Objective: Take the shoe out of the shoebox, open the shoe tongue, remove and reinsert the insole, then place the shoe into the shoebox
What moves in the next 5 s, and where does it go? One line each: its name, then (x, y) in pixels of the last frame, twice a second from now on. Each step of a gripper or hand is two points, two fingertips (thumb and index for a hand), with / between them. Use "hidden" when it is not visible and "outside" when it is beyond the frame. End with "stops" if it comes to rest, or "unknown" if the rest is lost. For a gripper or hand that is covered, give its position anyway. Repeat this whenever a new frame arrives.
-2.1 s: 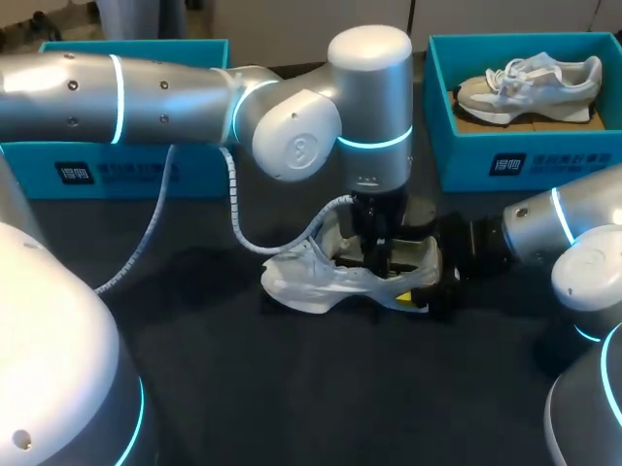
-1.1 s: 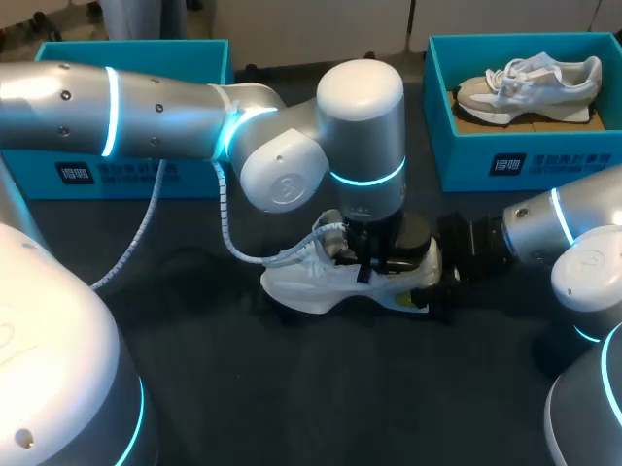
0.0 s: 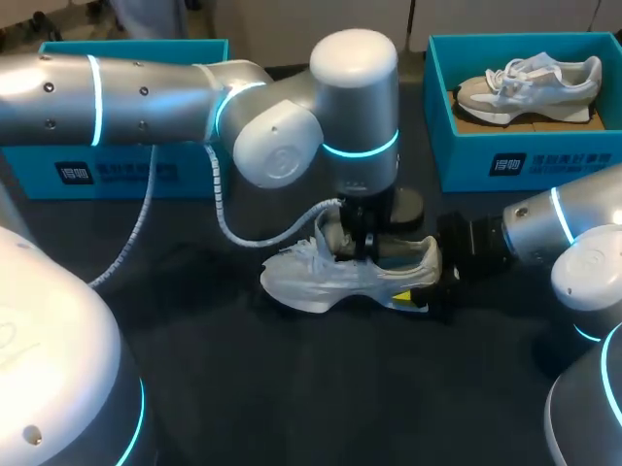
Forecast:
blue and black insole: (354, 268) (354, 264) (355, 260) (356, 261) (357, 261) (358, 261) (358, 261) (360, 260) (370, 247) (407, 203) (440, 153)
robot's left gripper: (369, 263)/(368, 265) (368, 252)/(368, 253) (370, 243)/(370, 245) (382, 243)/(382, 244) (387, 231)/(384, 254) (385, 234)/(384, 256) (391, 240)/(391, 263) (395, 253)/(396, 258) (405, 234)/(405, 237) (440, 180)/(440, 183) (465, 132)/(466, 135)

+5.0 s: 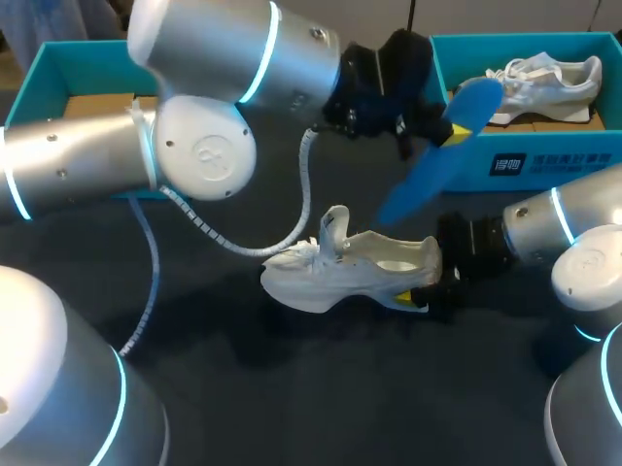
blue and black insole: (440, 153) (443, 139) (442, 138) (460, 137) (446, 144) (425, 152) (416, 166) (417, 184) (415, 197) stops
robot's left gripper: (465, 132)/(466, 135) (466, 118)/(466, 121) (466, 115)/(466, 117) (491, 95)/(493, 95) (463, 99)/(464, 98) (434, 100)/(435, 99) (438, 108)/(438, 107) (438, 122)/(439, 121) (433, 140)/(433, 139) stops

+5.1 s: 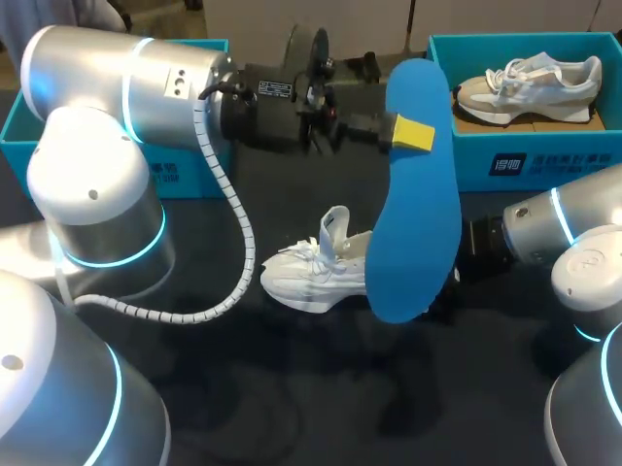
robot's right gripper: (396, 302)/(397, 264) (403, 300)/(406, 263) (416, 301)/(421, 263) (421, 297)/(428, 258) (428, 284)/(431, 242) (424, 280)/(426, 238) (421, 275)/(421, 232) (418, 274)/(420, 231) (413, 267)/(417, 224) (398, 261)/(402, 220) (380, 267)/(382, 231)

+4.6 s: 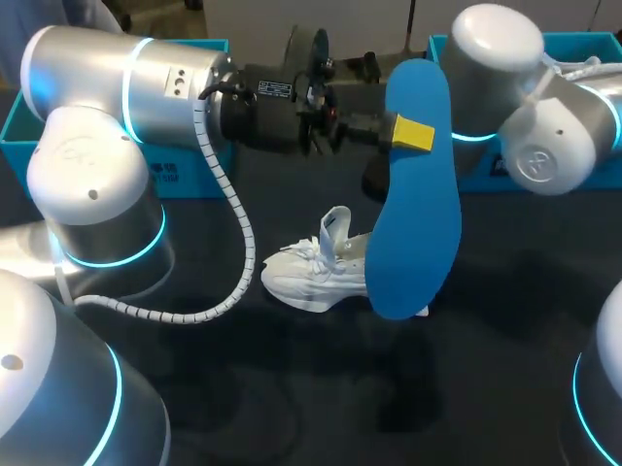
white sneaker: (350, 272) (350, 268) (349, 264) (349, 260) (365, 249) (370, 240) (374, 248) (372, 254) (367, 261) stops
robot's right gripper: (395, 262)/(398, 221) (378, 267)/(380, 237) (380, 262)/(380, 258) (383, 261)/(383, 260) (397, 262)/(397, 261) (393, 258)/(394, 257) (400, 270)/(401, 270) (395, 272)/(397, 272) (387, 282)/(391, 281) (362, 267)/(402, 273) (362, 232)/(405, 245)

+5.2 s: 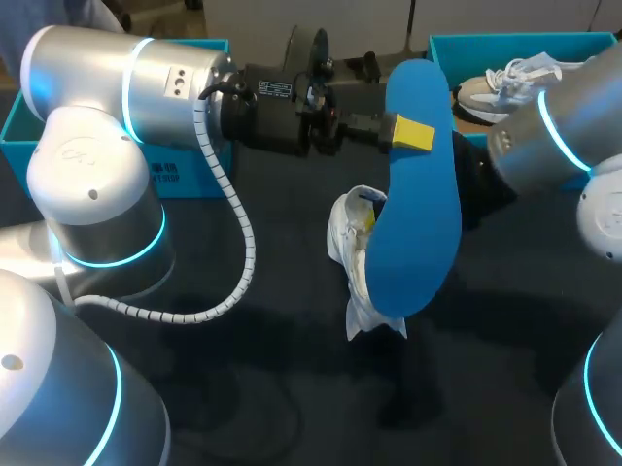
blue and black insole: (415, 197) (415, 197) (415, 197) (415, 197) (414, 197) (406, 188) (388, 174) (383, 157) (382, 156) (375, 161) (366, 170)
robot's left gripper: (433, 141)/(433, 140) (433, 141)/(433, 140) (433, 141)/(433, 140) (433, 141)/(433, 140) (433, 141)/(433, 140) (425, 152)/(425, 152) (402, 157)/(402, 159) (394, 151)/(394, 154) (391, 154)/(391, 158) (380, 166)/(379, 169) (373, 185)/(373, 188)
robot's right gripper: (368, 229)/(408, 242) (372, 226)/(409, 241) (400, 195)/(425, 221) (438, 166)/(447, 200) (444, 165)/(451, 198) stops

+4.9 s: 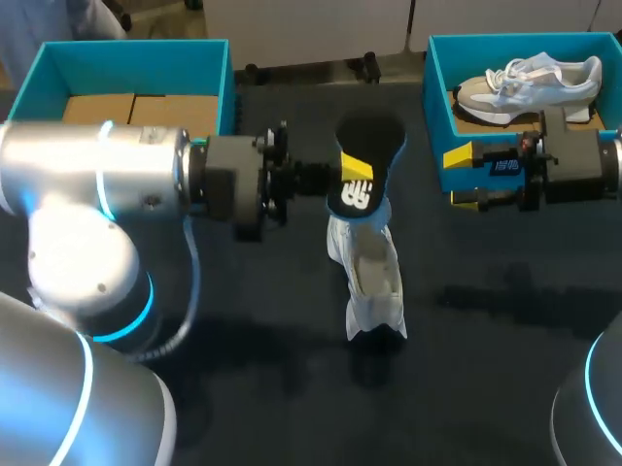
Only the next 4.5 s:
blue and black insole: (366, 163) (363, 195) (365, 206) (380, 202) (387, 202) (392, 199) (396, 205) (398, 214) (395, 219) (392, 224)
human hand: outside outside outside outside outside (131, 16)/(121, 19) (183, 43)/(169, 57) (235, 69)/(218, 96) (304, 46)/(291, 60) (449, 31)/(435, 40)
robot's left gripper: (372, 177)/(372, 179) (371, 209)/(370, 211) (373, 221)/(373, 223) (389, 220)/(389, 221) (396, 218)/(396, 220) (396, 210)/(390, 226) (364, 187)/(347, 222) (356, 173)/(326, 208) (371, 167)/(328, 200) (376, 164)/(325, 194)
robot's right gripper: (444, 165)/(451, 198) (441, 164)/(446, 198) (410, 159)/(416, 197) (393, 169)/(396, 187) (392, 179)/(392, 185) (398, 182)/(398, 183) (404, 190)/(404, 192) (403, 198)/(403, 199) (400, 204)/(400, 206) (396, 207)/(396, 209)

